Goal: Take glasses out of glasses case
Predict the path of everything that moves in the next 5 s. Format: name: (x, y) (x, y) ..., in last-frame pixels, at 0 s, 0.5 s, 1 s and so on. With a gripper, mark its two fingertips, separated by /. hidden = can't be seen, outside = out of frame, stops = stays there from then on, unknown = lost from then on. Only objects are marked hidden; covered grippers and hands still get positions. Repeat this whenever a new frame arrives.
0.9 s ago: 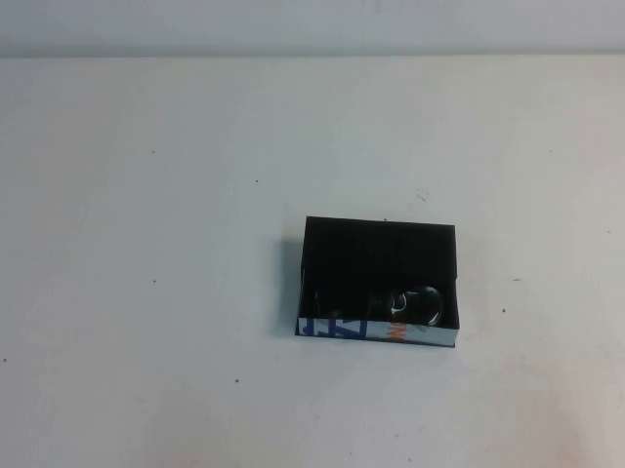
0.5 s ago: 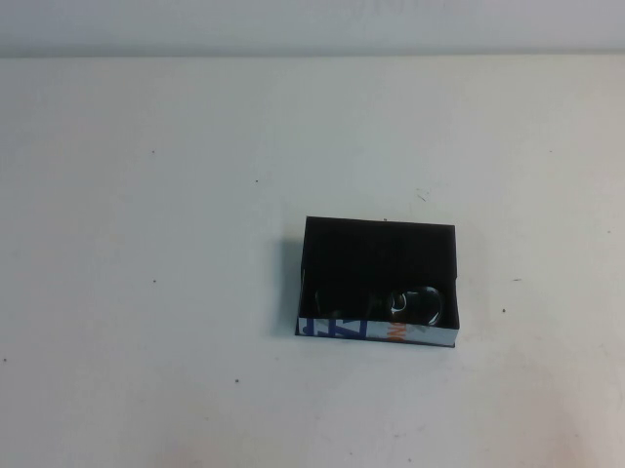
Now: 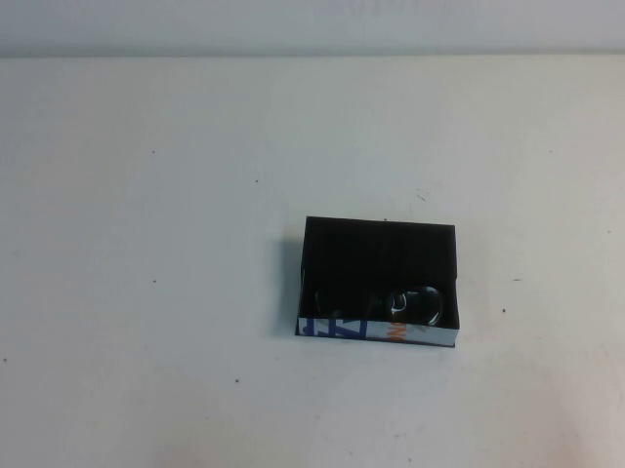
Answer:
black-framed glasses: (379, 306) (379, 306) (379, 306) (379, 306) (380, 309) (381, 314) (382, 317) (382, 318) (386, 298) (396, 250) (434, 245)
robot's right gripper: outside outside outside outside (539, 129)/(539, 129) (410, 238)/(410, 238) (379, 304)/(379, 301) (370, 316)/(373, 288) (379, 320)/(384, 295) (373, 296)/(374, 293) (418, 252)/(421, 250)

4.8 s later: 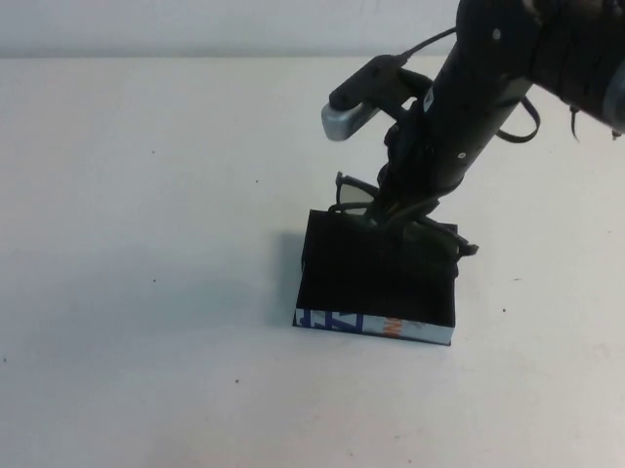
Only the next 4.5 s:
black-framed glasses: (401, 220) (484, 282) (566, 343) (551, 351) (539, 358) stops
robot's right gripper: (395, 232)/(397, 230) (514, 296)/(517, 295) (567, 341)/(570, 342) (547, 344)/(572, 348) (607, 258)/(623, 258) outside outside outside outside outside

